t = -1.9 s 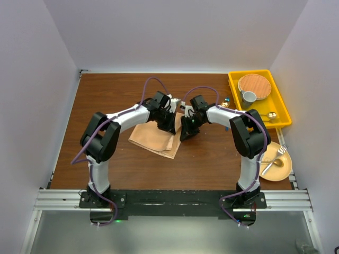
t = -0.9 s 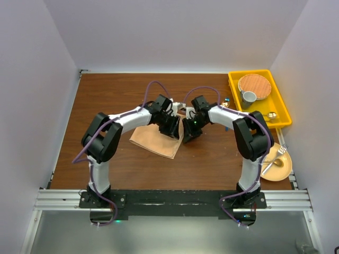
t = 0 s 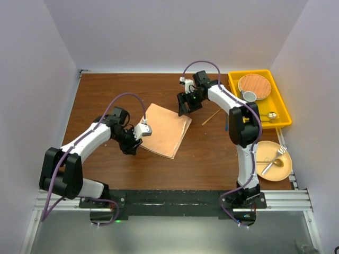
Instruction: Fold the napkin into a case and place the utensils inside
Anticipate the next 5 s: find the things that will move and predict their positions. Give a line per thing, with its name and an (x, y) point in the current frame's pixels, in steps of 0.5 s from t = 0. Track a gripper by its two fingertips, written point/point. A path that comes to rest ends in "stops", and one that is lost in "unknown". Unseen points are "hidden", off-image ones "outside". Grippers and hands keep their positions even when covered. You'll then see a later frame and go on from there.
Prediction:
robot's left gripper: (134, 148)/(136, 153) (133, 142)/(135, 147) (132, 126)/(135, 130) (127, 121)/(131, 125) (132, 123)/(135, 127) (136, 124)/(139, 128) (143, 125)/(146, 128) (154, 120)/(159, 120) (159, 121)/(162, 118) (157, 124)/(161, 121) (157, 124)/(161, 122)
robot's right gripper: (179, 116)/(188, 112) (180, 123)/(188, 121) (178, 143)/(187, 141) (182, 139)/(190, 139) (184, 143)/(186, 143) (185, 145)/(185, 145) (186, 149)/(186, 149) (185, 150)/(185, 150) (185, 150)/(185, 150) (182, 143)/(190, 143) (166, 109)/(176, 111)

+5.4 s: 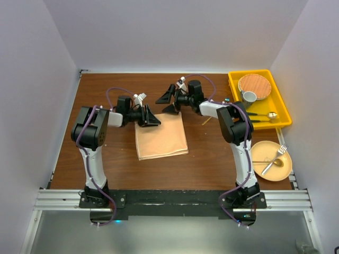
robot's left gripper: (157, 124)/(160, 123) (157, 125)/(160, 123) (160, 118)/(163, 116) (149, 120)/(152, 117) (140, 119)/(142, 116) (153, 121)/(155, 120) (153, 127)/(154, 126) (152, 127)/(153, 127) (153, 121)/(155, 119) (153, 140)/(155, 139) (149, 138)/(151, 137)
robot's right gripper: (156, 103)/(162, 111) (158, 107)/(164, 116) (158, 107)/(164, 116) (159, 108)/(165, 116) (158, 108)/(164, 116) (157, 119)/(163, 124) (164, 139)/(172, 146) (170, 147)/(177, 152) (166, 144)/(173, 146) (168, 154)/(175, 158) (168, 151)/(175, 155)

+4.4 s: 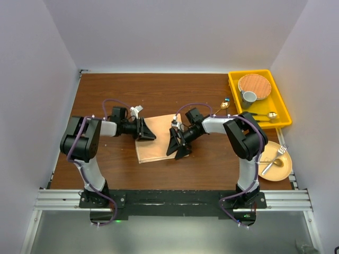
robot's left gripper: (154, 138)/(156, 137) (149, 140)/(151, 139) (151, 109)/(155, 108) (152, 115)/(156, 110) (136, 116)/(139, 112) (141, 112)/(142, 114) (142, 137)/(143, 138) (149, 153)/(149, 155) (151, 147)/(151, 154) (160, 162)/(158, 170) (164, 164)/(162, 171)
robot's right gripper: (167, 154)/(175, 158) (169, 153)/(176, 157) (157, 109)/(163, 113) (157, 112)/(164, 119) (160, 111)/(166, 117) (167, 115)/(169, 115) (181, 146)/(183, 146) (182, 138)/(184, 137) (181, 136)/(184, 134) (183, 145)/(186, 143) (183, 145)/(185, 143)

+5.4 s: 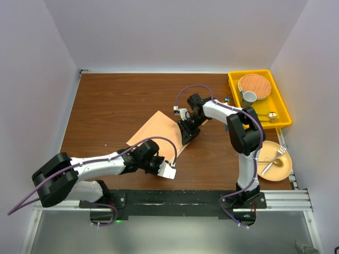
peach cloth napkin: (161, 141) (161, 141) (161, 141) (161, 141) (161, 141) (161, 141) (161, 141) (161, 141) (161, 142) (160, 145) (160, 148)
robot's left gripper: (163, 167)/(162, 169) (163, 162)/(163, 162) (162, 134)/(162, 134) (158, 117)/(158, 117) (158, 115)/(158, 115) (158, 114)/(158, 114) (157, 114)/(157, 114) (156, 114)/(156, 114) (154, 110)/(155, 113) (139, 106)/(142, 110) (143, 125)/(146, 128)
robot's right gripper: (183, 145)/(185, 143) (182, 145)/(185, 144) (181, 127)/(188, 126) (181, 124)/(187, 123) (182, 125)/(186, 124) (183, 128)/(186, 127) (185, 131)/(186, 131) (186, 133)/(187, 132) (188, 137)/(188, 137) (187, 150)/(187, 150) (186, 146)/(186, 146)

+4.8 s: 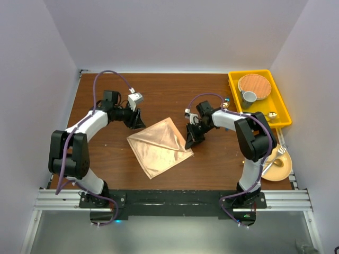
peach cloth napkin: (160, 148) (160, 148) (160, 148) (160, 148) (160, 148) (160, 149) (160, 149) (159, 148) (157, 144) stops
robot's left gripper: (143, 122)/(146, 126) (144, 123)/(147, 126) (144, 123)/(149, 128) (150, 129)/(151, 130) (151, 141)/(152, 140) (152, 140)/(153, 139) (165, 148)/(167, 145) (145, 139)/(146, 135) (138, 140)/(138, 137) (126, 118)/(135, 118) (112, 92)/(129, 97)
robot's right gripper: (186, 148)/(186, 148) (187, 145)/(187, 145) (186, 144)/(192, 143) (171, 134)/(176, 133) (172, 149)/(175, 149) (173, 149)/(175, 150) (174, 149)/(176, 150) (174, 149)/(176, 150) (169, 140)/(171, 140) (167, 134)/(174, 133) (153, 133)/(162, 131)

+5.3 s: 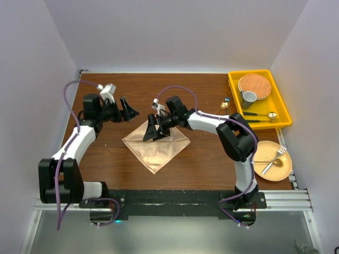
peach cloth napkin: (156, 142) (156, 142) (156, 142) (157, 143) (156, 142) (156, 142) (157, 147) (157, 149) (157, 150) stops
robot's left gripper: (126, 113)/(138, 113) (141, 131)/(144, 129) (141, 139)/(143, 138) (142, 139)/(143, 138) (141, 138)/(144, 136) (137, 117)/(143, 119) (146, 120)/(150, 122) (156, 121)/(159, 123) (160, 124)/(160, 124) (162, 125)/(162, 125) (163, 126)/(163, 126)
robot's right gripper: (144, 139)/(153, 139) (141, 138)/(148, 142) (144, 141)/(151, 146) (160, 138)/(166, 145) (168, 142)/(172, 145) (170, 134)/(171, 134) (178, 153)/(178, 153) (173, 150)/(177, 149) (173, 123)/(180, 122) (169, 121)/(176, 121) (166, 127)/(170, 127)

